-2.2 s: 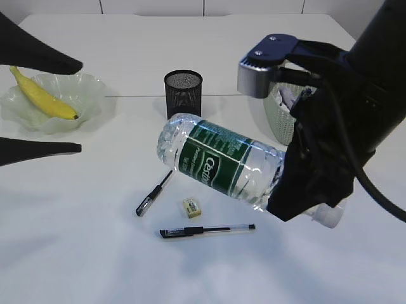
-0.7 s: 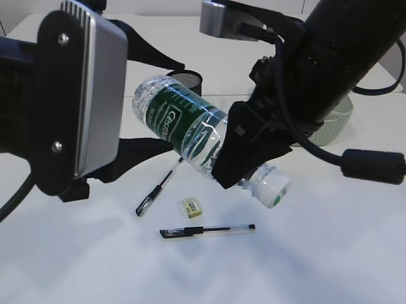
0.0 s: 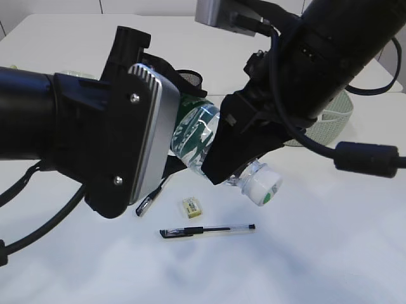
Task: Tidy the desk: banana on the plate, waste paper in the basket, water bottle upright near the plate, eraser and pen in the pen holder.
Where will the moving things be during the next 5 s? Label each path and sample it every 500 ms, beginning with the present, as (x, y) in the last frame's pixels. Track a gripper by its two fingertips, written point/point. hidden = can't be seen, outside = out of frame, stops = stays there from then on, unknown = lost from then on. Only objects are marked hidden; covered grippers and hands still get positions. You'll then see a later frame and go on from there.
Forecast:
clear water bottle with green label: (200, 137) (196, 137) (193, 136) (192, 136) (192, 135) (192, 127) (192, 125) (194, 123) (196, 121) (188, 152) (186, 148)
robot's left gripper: (201, 100)/(187, 161) (208, 98)/(186, 153) (210, 101)/(189, 151) (210, 107)/(194, 145) (210, 108)/(195, 144) (210, 101)/(196, 137) (209, 100)/(197, 136) (209, 99)/(198, 135) (209, 94)/(199, 131) (206, 133)/(192, 166) (205, 126)/(195, 161)
robot's right gripper: (212, 173)/(228, 164) (200, 171)/(218, 164) (199, 171)/(217, 164) (200, 172)/(217, 165) (200, 172)/(217, 165) (202, 163)/(220, 155) (204, 161)/(225, 151) (210, 158)/(231, 147) (218, 151)/(239, 138) (228, 140)/(251, 123) (262, 135)/(287, 114)

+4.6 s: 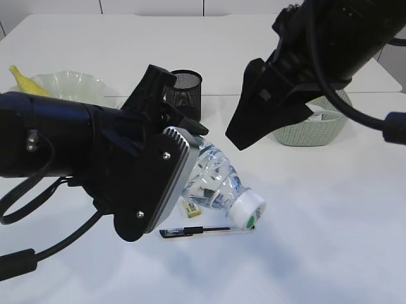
clear water bottle with green label: (185, 162) (186, 143) (183, 131) (182, 127) (168, 114) (130, 94) (103, 78) (108, 75) (89, 70) (82, 69) (85, 75)
robot's left gripper: (206, 133)/(192, 166) (203, 117)/(197, 154) (196, 112)/(199, 149) (191, 112)/(199, 148) (175, 107)/(191, 137) (137, 99)/(158, 117) (132, 85)/(149, 101) (132, 79)/(147, 98) (113, 74)/(129, 89) (101, 74)/(115, 86) (111, 87)/(123, 100)
robot's right gripper: (236, 140)/(259, 122) (289, 148)/(314, 125) (350, 169)/(380, 147) outside outside outside outside stops

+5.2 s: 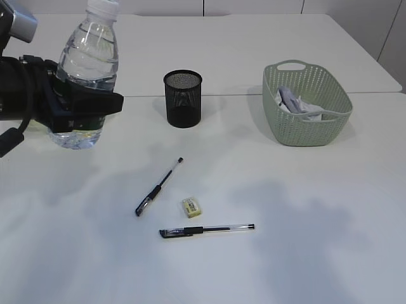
clear water bottle with green label: (86, 79) (87, 89) (83, 87) (78, 85) (64, 84) (40, 77) (30, 62) (39, 51) (54, 41) (69, 50) (64, 54)
robot's left gripper: (111, 87)/(123, 100) (112, 100)/(123, 114) (111, 103)/(121, 117) (103, 97)/(114, 111) (88, 95)/(102, 107) (42, 88)/(64, 95) (33, 75)/(56, 80) (47, 57)/(73, 62) (69, 54)/(93, 58) (81, 56)/(105, 63) (79, 59)/(101, 65)

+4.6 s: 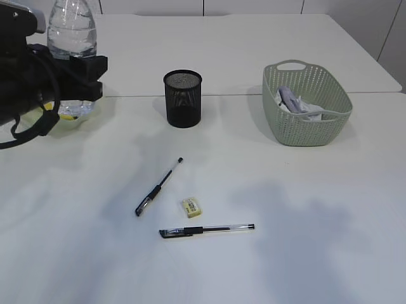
clear water bottle with green label: (72, 49) (61, 55) (74, 76) (89, 96) (103, 101) (108, 116) (105, 120) (103, 123) (98, 124) (89, 120) (89, 120)
robot's left gripper: (86, 56)/(109, 62) (73, 60)/(95, 65) (86, 79)/(108, 84) (101, 100)/(120, 105) (115, 101)/(134, 105) (119, 116)/(137, 120) (117, 122)/(136, 127) (114, 132)/(138, 137) (99, 133)/(124, 136) (93, 132)/(124, 136) (93, 131)/(125, 135)

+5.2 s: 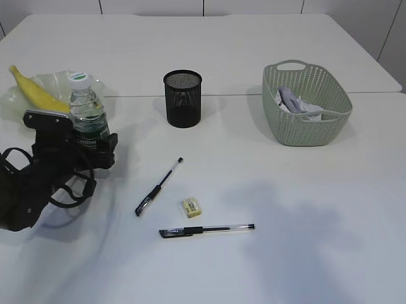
robot's left gripper: (90, 135)/(123, 140) (79, 140)/(114, 146) (51, 147)/(89, 154) (20, 110)/(61, 117) outside/(28, 151) outside outside outside stops
robot's right gripper: outside outside outside outside outside (382, 133)/outside (302, 133)/(335, 120) (215, 154)/(241, 139) (181, 204)/(205, 188) (180, 218)/(205, 205) (176, 214)/(200, 206)

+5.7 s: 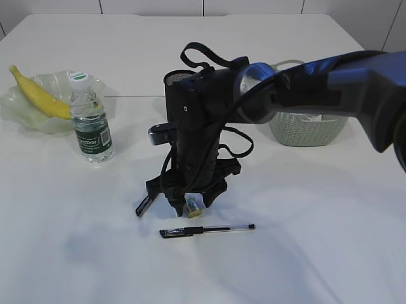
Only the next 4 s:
small yellow eraser: (192, 207) (192, 207) (192, 208) (194, 210) (199, 199) (211, 180) (232, 149) (243, 130) hidden
robot's right gripper: (180, 213)/(204, 205) (183, 216)/(201, 210) (186, 215)/(196, 212) (189, 218)/(198, 215) (191, 211)/(200, 208) (202, 185)/(210, 181) (235, 150)/(243, 148) (230, 124)/(238, 122) (217, 90)/(224, 89)

